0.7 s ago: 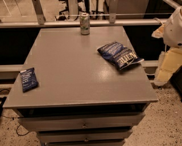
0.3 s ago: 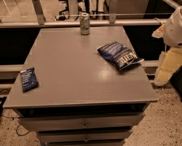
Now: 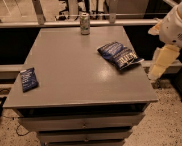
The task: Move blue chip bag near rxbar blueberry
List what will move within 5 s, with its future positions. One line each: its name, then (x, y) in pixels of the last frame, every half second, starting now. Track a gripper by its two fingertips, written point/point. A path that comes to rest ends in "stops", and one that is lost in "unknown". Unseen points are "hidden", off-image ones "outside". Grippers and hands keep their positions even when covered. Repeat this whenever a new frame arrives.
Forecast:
blue chip bag: (119, 55) (119, 55) (119, 55) (119, 55) (119, 55) (119, 54) (117, 53) (120, 37) (119, 33) (106, 36) (77, 40)
robot gripper with yellow fingers: (152, 78)/(149, 32) (142, 70)/(142, 33) (131, 63)/(136, 33) (127, 63)/(133, 38) (124, 62)/(129, 45) (122, 58)/(125, 50) (122, 52)/(124, 48) (125, 37)/(127, 33) (125, 32)/(126, 29) (111, 34)/(112, 31) (82, 39)/(83, 35)

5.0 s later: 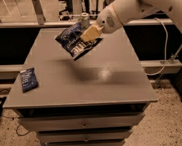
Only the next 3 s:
blue chip bag: (77, 40) (61, 45) (50, 50) (44, 54) (45, 59) stops
robot gripper with yellow fingers: (82, 39)/(83, 35) (65, 43)/(67, 40) (54, 48)/(56, 44) (47, 53)/(49, 47) (44, 58)/(47, 46) (52, 59)/(62, 34) (76, 48)/(89, 26)

